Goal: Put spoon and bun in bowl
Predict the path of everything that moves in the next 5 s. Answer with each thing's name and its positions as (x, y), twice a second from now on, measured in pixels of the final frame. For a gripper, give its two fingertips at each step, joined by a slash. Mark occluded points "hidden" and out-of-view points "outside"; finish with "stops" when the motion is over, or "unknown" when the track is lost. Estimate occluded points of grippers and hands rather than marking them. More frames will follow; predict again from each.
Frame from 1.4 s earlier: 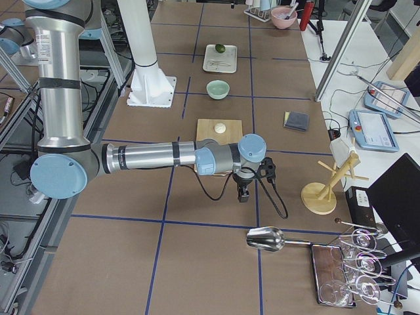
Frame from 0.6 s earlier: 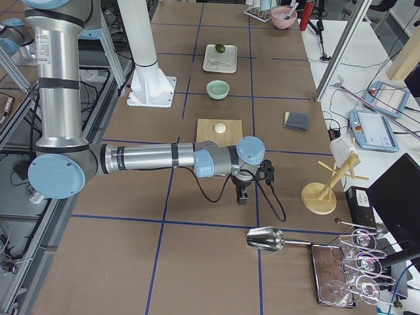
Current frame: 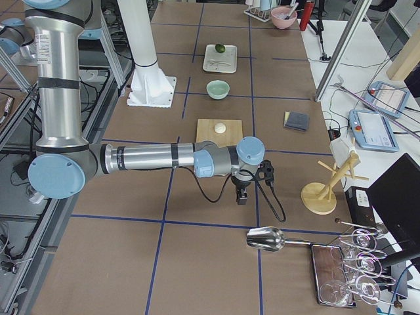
white spoon: (220, 63) (220, 63) (220, 63) (220, 63) (220, 63) (222, 66) (224, 71) (226, 75) (225, 81) (225, 87) (225, 89)
robot's left gripper: (241, 3)/(237, 8) (238, 27)/(232, 30) (232, 49)/(229, 54) (226, 59)/(224, 65) (224, 63)/(223, 66) (225, 64)/(224, 65) (230, 69)/(230, 70) (231, 76)/(231, 77) (231, 78)/(230, 80) (234, 69)/(231, 75) (234, 64)/(231, 70)
robot's right gripper: (236, 179)/(239, 200) (236, 179)/(239, 199) (236, 178)/(240, 198) (235, 177)/(239, 197) (235, 177)/(239, 197) (235, 176)/(239, 196) (236, 173)/(240, 193) (235, 160)/(238, 179) (232, 149)/(234, 167) (228, 131)/(228, 147) (217, 116)/(216, 131)

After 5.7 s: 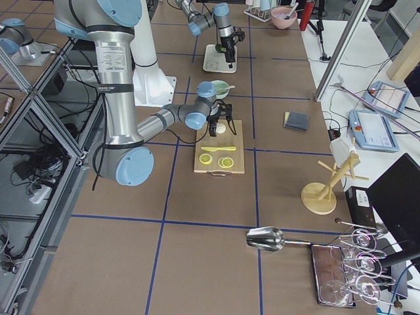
round white bun: (220, 128) (222, 128) (223, 120) (221, 99) (219, 91) stops
robot's left gripper: (234, 64)/(231, 69) (233, 64)/(231, 69) (233, 63)/(231, 68) (234, 53)/(231, 57) (238, 46)/(234, 50) (238, 45)/(234, 49) (242, 41)/(237, 46) (250, 19)/(244, 26) (251, 2)/(245, 8) (242, 3)/(238, 8) (240, 3)/(236, 8)
robot's right gripper: (216, 124)/(215, 136) (219, 126)/(218, 133) (220, 122)/(220, 124) (218, 96)/(218, 97) (212, 81)/(212, 82) (212, 77)/(211, 82) (216, 84)/(215, 93) (231, 117)/(232, 132) (238, 162)/(243, 181) (228, 183)/(234, 204) (224, 186)/(228, 208)

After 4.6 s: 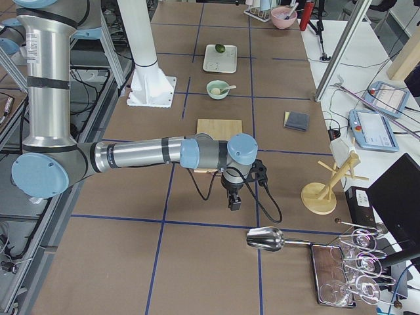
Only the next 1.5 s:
robot's left gripper: (240, 3)/(236, 8) (240, 2)/(236, 7) outside/(236, 0) outside/(237, 0)

